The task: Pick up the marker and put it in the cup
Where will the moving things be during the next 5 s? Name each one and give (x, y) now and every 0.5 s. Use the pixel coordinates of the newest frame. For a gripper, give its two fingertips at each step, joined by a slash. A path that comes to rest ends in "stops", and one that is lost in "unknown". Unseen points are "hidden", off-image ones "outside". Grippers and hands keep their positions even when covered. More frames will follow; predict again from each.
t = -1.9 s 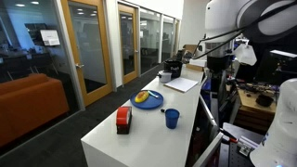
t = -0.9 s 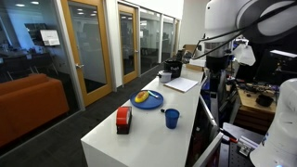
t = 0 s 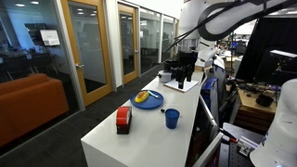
gripper: (188, 81)/(181, 88) (178, 84)/(171, 90) (174, 89)/(166, 95) (174, 92)/(166, 98) (174, 92)/(166, 98) (171, 97)/(164, 103) (174, 103)/(168, 110) (175, 105)/(170, 113) (176, 106)/(171, 114) stops

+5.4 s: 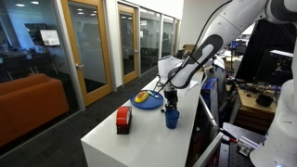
white marker with black cap: (170, 113) (170, 112) (168, 108) (164, 102) (160, 96) (160, 89) (167, 92) (173, 102) (172, 94) (173, 92) (171, 95)
gripper: (175, 109)/(172, 116) (173, 112)/(172, 114) (172, 111)/(171, 113) (166, 103)/(165, 104) (160, 96)/(158, 97) (161, 87)/(159, 88) (169, 92)/(166, 93) (174, 102)/(171, 104) (174, 94)/(171, 95) (175, 93)/(172, 94) (173, 95)/(170, 96)

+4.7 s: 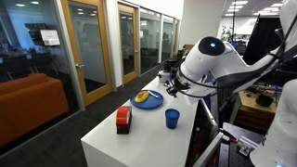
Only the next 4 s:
white marker with black cap: (173, 92) (170, 97) (171, 102) (171, 108) (171, 112) (171, 114) stops
gripper: (174, 93)/(171, 94) (172, 99)/(170, 100) (171, 105)/(168, 106) (170, 107)/(168, 109) (173, 105)/(165, 111) (175, 105)/(164, 113) (172, 99)/(160, 104) (173, 92)/(160, 96) (175, 86)/(164, 90)

